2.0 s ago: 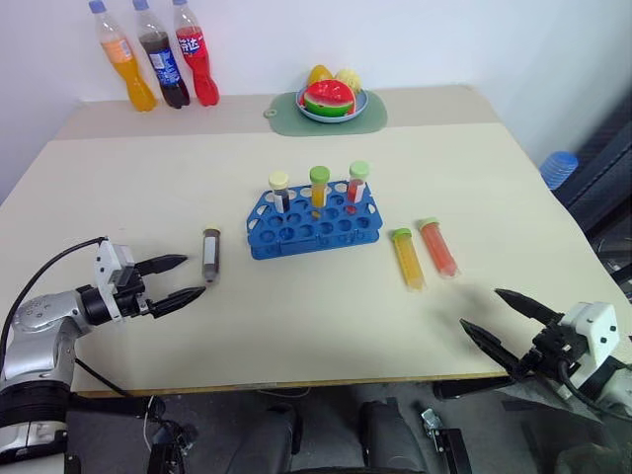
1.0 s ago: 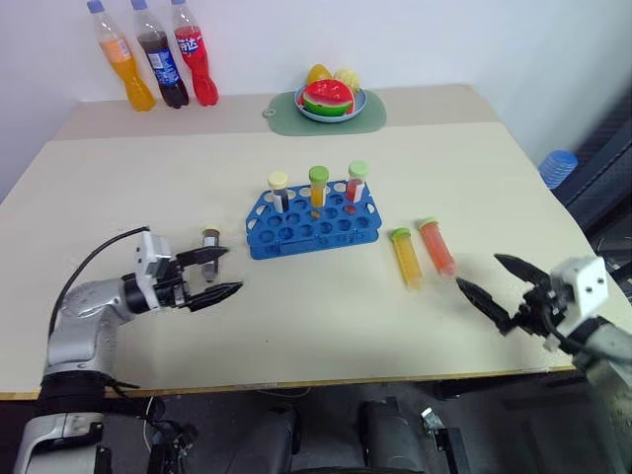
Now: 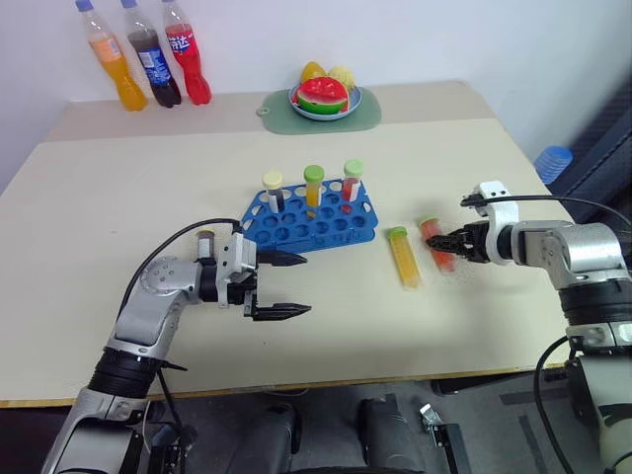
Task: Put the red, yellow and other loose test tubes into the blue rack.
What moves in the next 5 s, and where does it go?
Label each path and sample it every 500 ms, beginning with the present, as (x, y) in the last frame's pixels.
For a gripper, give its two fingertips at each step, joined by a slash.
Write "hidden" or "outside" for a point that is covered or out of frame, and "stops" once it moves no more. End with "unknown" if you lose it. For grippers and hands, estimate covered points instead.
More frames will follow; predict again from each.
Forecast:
red test tube with green cap: (438, 248) (455, 221) (377, 180) (359, 191) (351, 186) (343, 181) stops
dark test tube with cream cap: (205, 256) (202, 257) (202, 257) (198, 258) (195, 260) stops
blue test tube rack: (308, 220) (306, 219) (306, 219) (300, 219) (296, 217) stops
left gripper: (307, 261)/(311, 308) (307, 253)/(315, 298) (311, 240)/(323, 283) (300, 237)/(314, 277) (296, 237)/(312, 276) (292, 237)/(309, 276) (291, 238)/(309, 276) (293, 237)/(311, 275) (295, 238)/(314, 275) stops
right gripper: (426, 242)/(446, 237) (441, 222)/(461, 211) (364, 177)/(389, 171) (347, 186)/(369, 181) (339, 181)/(360, 176) (332, 176)/(352, 171) (330, 176)/(349, 172) (323, 180)/(349, 171) (317, 184)/(352, 168) (326, 182)/(357, 166) (330, 178)/(357, 162)

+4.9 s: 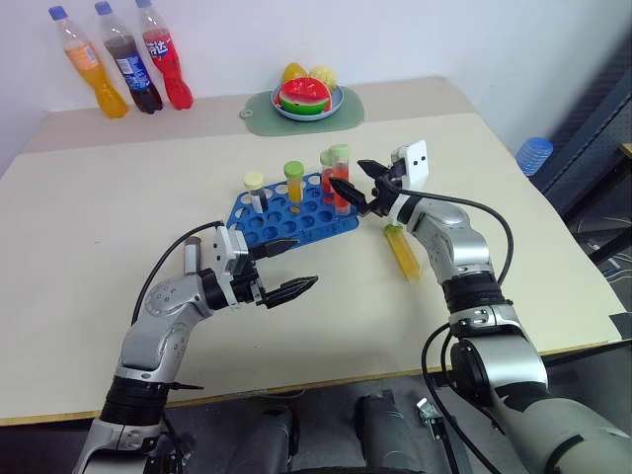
red test tube with green cap: (340, 181) (342, 181) (345, 181) (348, 192) (353, 204) stops
yellow test tube with green cap: (402, 253) (403, 253) (404, 253) (404, 253) (407, 253) (413, 255) (412, 255) (414, 252) (380, 249) (335, 202) (316, 196)
blue test tube rack: (292, 216) (294, 215) (295, 214) (297, 217) (301, 219) stops
left gripper: (299, 240)/(318, 277) (299, 242)/(318, 278) (298, 244)/(318, 279) (298, 243)/(317, 279) (299, 242)/(319, 278) (304, 246)/(321, 285) (311, 257)/(323, 299) (310, 259)/(325, 302) (308, 258)/(324, 301) (279, 253)/(299, 288) (261, 250)/(284, 281)
right gripper: (329, 178)/(357, 161) (333, 180)/(357, 166) (338, 181)/(356, 172) (341, 196)/(357, 186) (352, 206)/(379, 185) (382, 223)/(416, 202) (390, 238)/(423, 229) (398, 247)/(419, 238) (362, 253)/(378, 234) (318, 196)/(338, 184) (300, 188)/(321, 179)

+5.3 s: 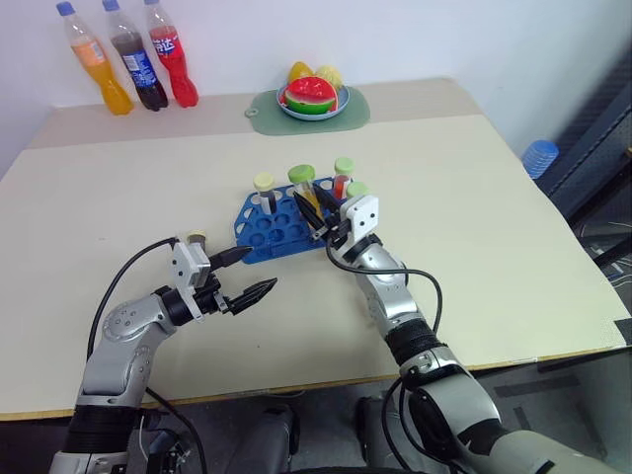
red test tube with green cap: (354, 208) (350, 208) (351, 206) (354, 202) (356, 201) (361, 203) (366, 205) (369, 206) (369, 206) (374, 208) (377, 208)
yellow test tube with green cap: (309, 199) (306, 199) (305, 198) (307, 197) (310, 198) (318, 206) (327, 214) (331, 219) (332, 219) (336, 219) (339, 219)
dark test tube with cream cap: (197, 260) (194, 261) (193, 262) (193, 262) (193, 262) (195, 261) (197, 260) (199, 260) (199, 260) (203, 257) (212, 252)
blue test tube rack: (301, 220) (297, 221) (296, 221) (299, 221) (300, 221) (306, 222) (311, 224) (314, 224) (314, 224) (319, 224) (322, 224)
left gripper: (253, 248)/(278, 278) (253, 248)/(277, 280) (251, 244)/(276, 274) (253, 238)/(279, 265) (255, 241)/(282, 268) (242, 235)/(273, 255) (229, 230)/(265, 242) (210, 228)/(250, 234) (185, 233)/(226, 238) (185, 249)/(226, 247) (195, 256)/(226, 249)
right gripper: (293, 193)/(313, 185) (288, 193)/(308, 184) (290, 203)/(316, 186) (295, 217)/(325, 187) (294, 210)/(316, 184) (305, 216)/(328, 189) (316, 222)/(340, 194) (338, 236)/(363, 205) (372, 260)/(394, 221) (374, 270)/(394, 230) (373, 280)/(391, 237)

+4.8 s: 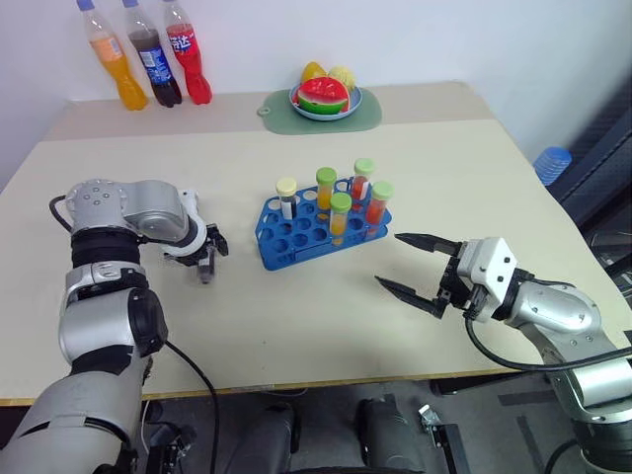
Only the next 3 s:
dark test tube with cream cap: (206, 255) (219, 248) (273, 207) (299, 210) (308, 218) (305, 211) (305, 219)
left gripper: (186, 259)/(225, 252) (208, 252)/(226, 246) (279, 204)/(286, 209) (294, 206)/(312, 216) (298, 217)/(319, 227) (296, 207)/(316, 219) (296, 217)/(316, 228)
right gripper: (374, 276)/(394, 235) (370, 286)/(386, 239) (371, 290)/(385, 244) (391, 292)/(410, 254) (405, 289)/(427, 255) (403, 284)/(426, 251) (400, 285)/(423, 251)

